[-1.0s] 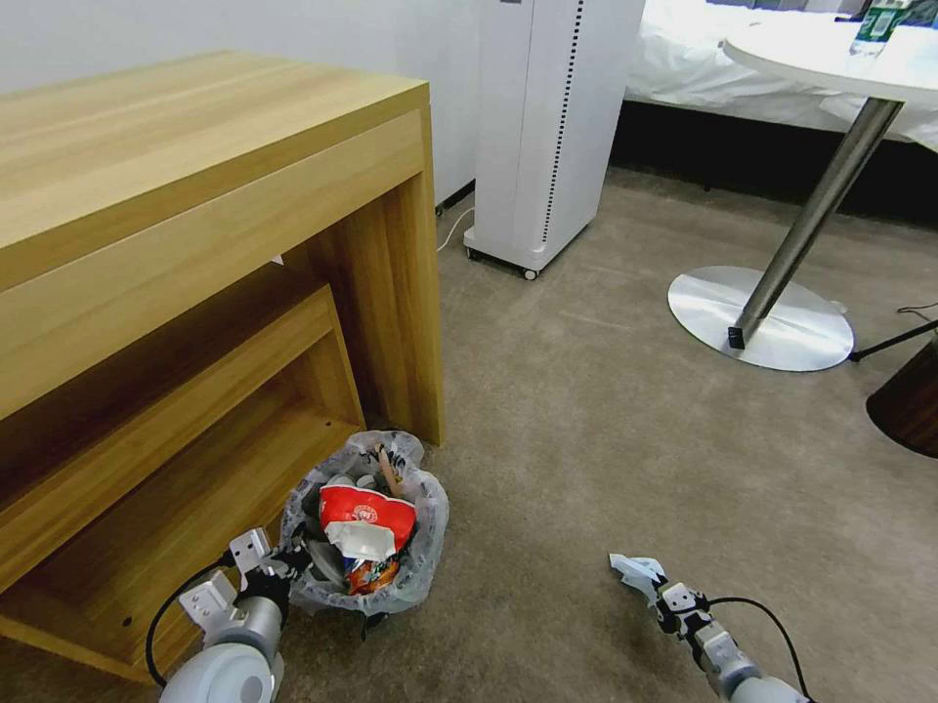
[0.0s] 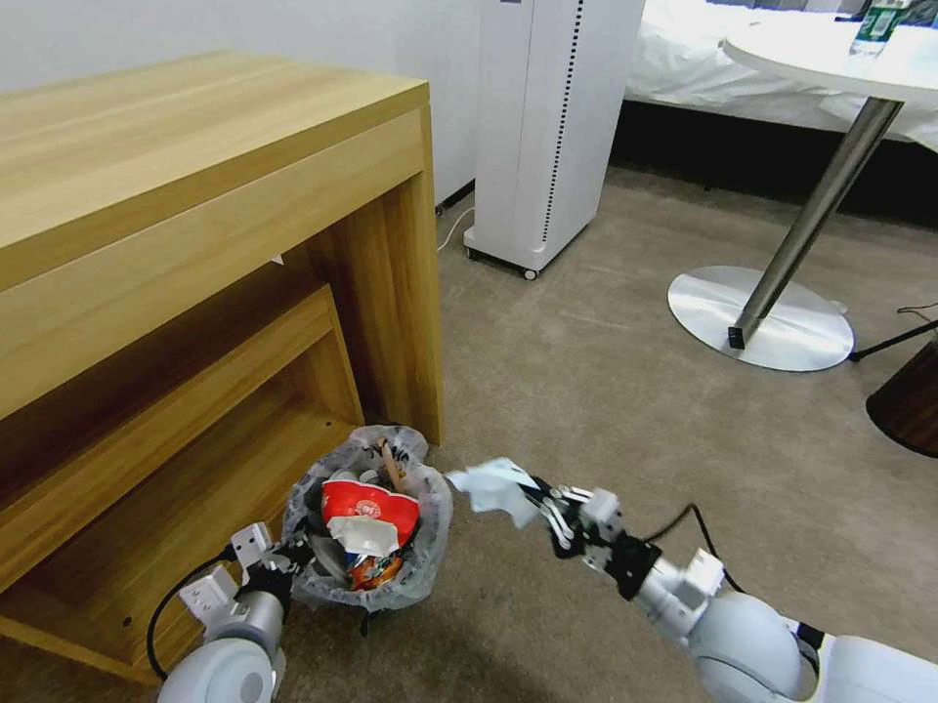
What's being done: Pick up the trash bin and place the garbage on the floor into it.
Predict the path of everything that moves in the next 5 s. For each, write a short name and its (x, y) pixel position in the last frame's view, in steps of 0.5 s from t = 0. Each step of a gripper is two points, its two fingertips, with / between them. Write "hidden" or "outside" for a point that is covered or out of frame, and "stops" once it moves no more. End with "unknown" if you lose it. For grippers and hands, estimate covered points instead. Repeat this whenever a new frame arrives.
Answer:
trash bin with plastic liner: (368, 520) (370, 520) (365, 521) (362, 522) (363, 523) (363, 525) (364, 527) (365, 530) (353, 547) (347, 561) (353, 567)
white tissue: (495, 491) (426, 456) (398, 469) (375, 479) (373, 479) (371, 479) (369, 481) (369, 486) (358, 499) (352, 511) (353, 514)
robot's left gripper: (305, 522)/(305, 522) (309, 523)/(310, 523) (300, 524)/(300, 524) (300, 526)/(300, 526) (297, 527)/(297, 527) (302, 527)/(302, 527) (302, 532)/(302, 532) (300, 534)/(301, 534) (289, 546)/(289, 546) (284, 560)/(285, 560) (291, 572)/(291, 571)
robot's right gripper: (517, 475)/(517, 475) (432, 440)/(432, 440) (403, 466)/(403, 466) (391, 466)/(391, 466) (391, 473)/(390, 473) (398, 468)/(378, 483) (418, 463)/(370, 501) (437, 411)/(384, 450) (534, 330)/(474, 359) (579, 295)/(516, 320) (577, 302)/(515, 324)

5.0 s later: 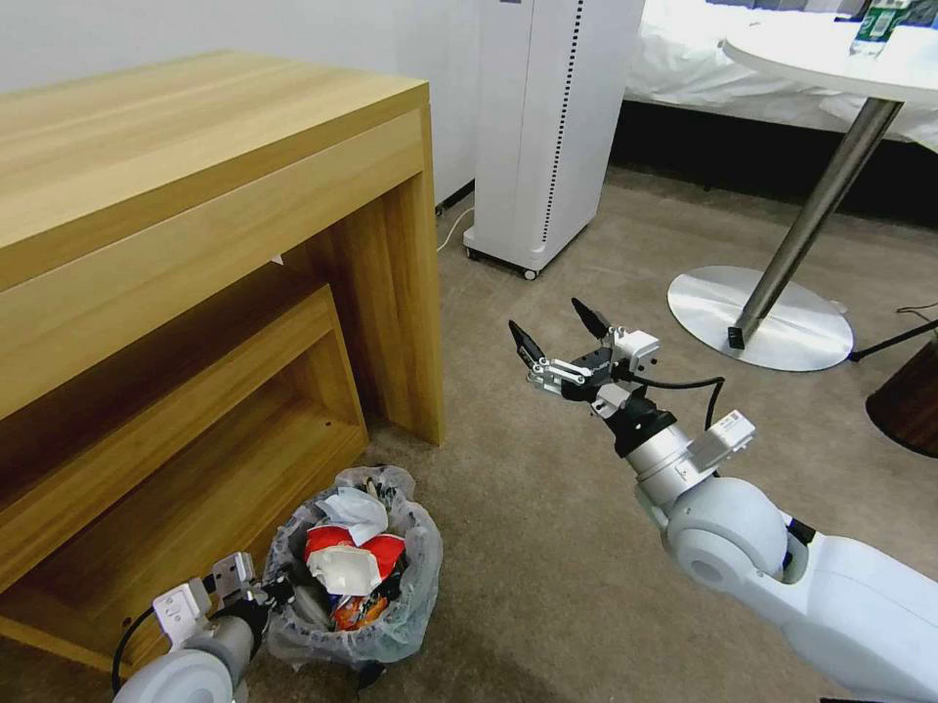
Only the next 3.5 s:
robot's left gripper: (291, 572)/(291, 571) (280, 555)/(302, 545) (244, 555)/(298, 533) (196, 521)/(271, 503) (182, 501)/(262, 486) (184, 497)/(265, 486) (186, 492)/(264, 486) (196, 488)/(272, 482)
robot's right gripper: (577, 302)/(515, 324) (577, 313)/(516, 335) (576, 323)/(515, 344) (627, 296)/(562, 311) (768, 298)/(691, 297) (788, 366)/(710, 358) (760, 393)/(687, 382) (755, 399)/(681, 390)

